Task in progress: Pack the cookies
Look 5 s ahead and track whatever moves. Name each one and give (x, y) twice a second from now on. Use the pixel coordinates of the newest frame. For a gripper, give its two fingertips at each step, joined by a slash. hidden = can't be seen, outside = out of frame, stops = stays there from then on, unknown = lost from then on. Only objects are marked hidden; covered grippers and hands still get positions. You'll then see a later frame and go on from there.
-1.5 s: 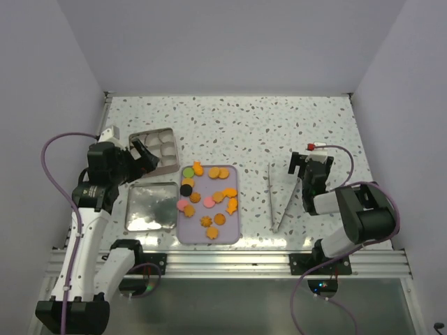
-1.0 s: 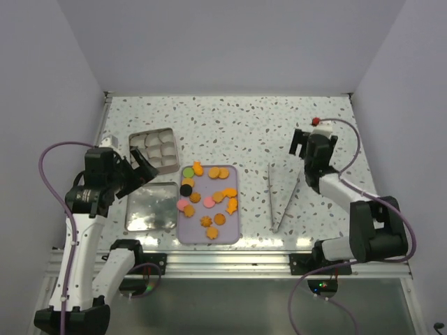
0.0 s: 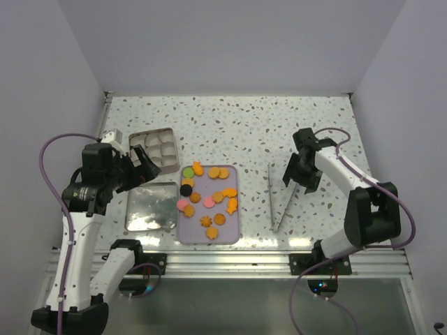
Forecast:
metal tongs: (281, 198) (267, 166) (254, 135) (231, 109) (215, 106) (201, 105) (194, 110) stops
robot's left gripper: (137, 179)/(159, 170) (137, 168)/(160, 160) (153, 157)/(172, 155) (183, 148)/(190, 151) (197, 144)/(200, 150) (201, 141)/(201, 146) (203, 138)/(202, 143) (203, 136)/(204, 139) stops
robot's right gripper: (288, 186)/(305, 192) (289, 198)/(295, 200) (279, 169)/(279, 169) (230, 114)/(231, 114) (209, 113)/(209, 113) (193, 112)/(193, 112) (189, 113)/(189, 114) (188, 121)/(188, 121) (189, 116)/(189, 117) stops

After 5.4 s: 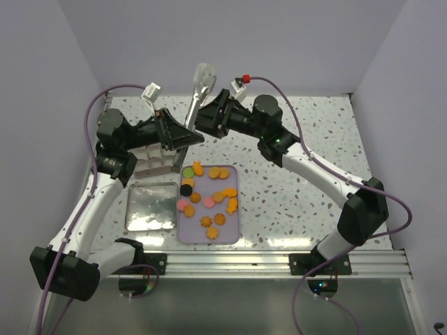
metal tongs: (192, 115) (186, 119) (172, 169) (181, 177) (187, 181) (190, 181) (189, 181) (191, 179) (190, 179) (190, 183) (190, 186)
robot's left gripper: (202, 136)/(203, 137) (194, 135)/(198, 135) (171, 182)/(181, 181) (177, 195)/(188, 196) (185, 192)/(196, 193) (184, 191)/(195, 193) (184, 190)/(193, 192) (187, 188)/(194, 190) (178, 189)/(192, 193) (177, 199)/(191, 204) (177, 197)/(189, 203)
robot's right gripper: (188, 117)/(194, 125) (246, 117)/(256, 127) (253, 143)/(270, 150) (258, 155)/(277, 160) (261, 159)/(280, 163) (262, 160)/(282, 164) (262, 160)/(282, 164) (262, 160)/(282, 164) (264, 162)/(283, 166) (266, 167)/(286, 170) (269, 171)/(290, 173)

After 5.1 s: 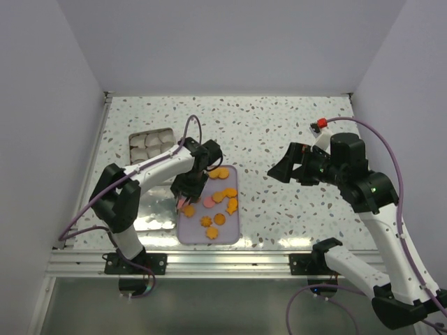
metal tongs: (191, 186) (190, 190) (190, 194) (189, 195) (187, 192) (183, 192) (182, 189) (184, 188) (188, 188) stops
robot's left gripper: (178, 198)/(189, 203) (177, 204)/(192, 210) (178, 213)/(182, 215) (183, 209)/(188, 212) (182, 205)/(190, 207) (175, 212)/(181, 213) (180, 204)/(184, 205) (180, 199)/(184, 200) (182, 193)/(194, 197) (181, 196)/(199, 200) (188, 206)/(193, 207)
robot's right gripper: (269, 171)/(290, 173) (269, 172)/(290, 173) (271, 175)/(292, 176) (256, 162)/(271, 169) (214, 158)/(227, 174) (190, 161)/(203, 178) (208, 157)/(220, 176) (182, 174)/(200, 188) (185, 183)/(187, 184) stops

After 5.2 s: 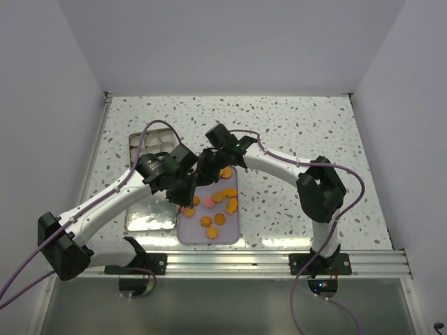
metal tongs: (188, 191) (191, 188) (191, 191) (192, 194) (195, 191) (198, 188) (197, 179) (180, 160) (165, 149) stops
orange fish-shaped cookie: hidden (208, 170) (208, 170) (208, 170) (209, 169) (211, 169) (208, 158) (187, 141) (170, 134) (166, 133) hidden
robot's left gripper: (188, 206)/(192, 206) (191, 206)/(196, 206) (190, 207)/(196, 209) (187, 211)/(195, 213) (186, 210)/(195, 212) (192, 203)/(201, 205) (193, 200)/(200, 201) (175, 174)/(183, 173) (157, 160)/(165, 159) (161, 157)/(169, 155) (159, 151)/(170, 149)
robot's right gripper: (187, 184)/(191, 187) (185, 174)/(202, 186) (241, 153)/(257, 168) (249, 167)/(265, 181) (251, 168)/(268, 182) (254, 164)/(270, 179) (258, 161)/(274, 176) (255, 151)/(270, 166) (253, 158)/(268, 173) stops

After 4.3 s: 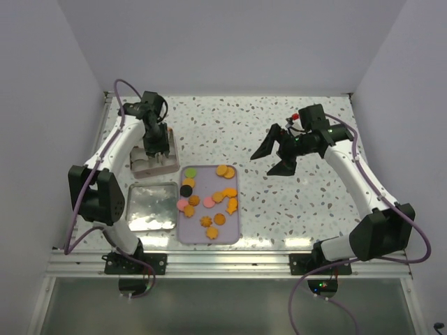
metal tongs: (161, 145) (163, 147) (165, 150) (191, 175) (203, 181) (205, 182) (203, 173) (167, 149) (149, 146) (151, 142) (154, 138)
round orange cookie: (221, 170) (221, 170) (221, 170) (221, 170) (221, 170) (220, 170) (216, 160) (184, 133) hidden hidden hidden
robot's left gripper: (160, 157)/(167, 156) (160, 156)/(170, 154) (158, 156)/(169, 155) (186, 193)/(196, 194) (198, 196)/(208, 198) (201, 196)/(211, 198) (201, 191)/(209, 192) (157, 158)/(166, 157) (148, 159)/(156, 158) (148, 162)/(160, 160) (150, 153)/(161, 150)
robot's right gripper: (252, 158)/(267, 173) (252, 159)/(267, 174) (254, 161)/(270, 176) (259, 173)/(274, 186) (262, 179)/(278, 192) (264, 181)/(280, 194) (264, 184)/(280, 197) stops

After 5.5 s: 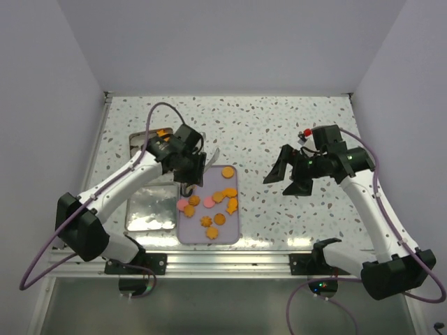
metal tongs: (198, 167) (207, 188) (214, 192) (216, 191) (170, 156) (137, 145) (138, 146) (137, 143) (154, 144) (173, 184) (177, 207)
round orange cookie: (228, 172) (228, 172) (228, 172) hidden hidden hidden hidden hidden hidden (135, 142) (135, 142)
robot's left gripper: (191, 183)/(202, 185) (201, 202)/(212, 205) (203, 205)/(214, 209) (207, 205)/(215, 207) (169, 166)/(178, 165) (135, 159)/(143, 156) (139, 160)/(147, 157) (132, 160)/(144, 156) (148, 157)/(161, 155) (167, 200)/(179, 199) (170, 223)/(183, 224)
robot's right gripper: (265, 181)/(283, 192) (268, 184)/(287, 194) (270, 188)/(288, 197) (270, 188)/(289, 198) (270, 187)/(289, 197) (269, 187)/(288, 197) (268, 186)/(287, 196) (267, 187)/(286, 196) (267, 188)/(286, 197) (267, 190)/(286, 199) (269, 196)/(288, 206)

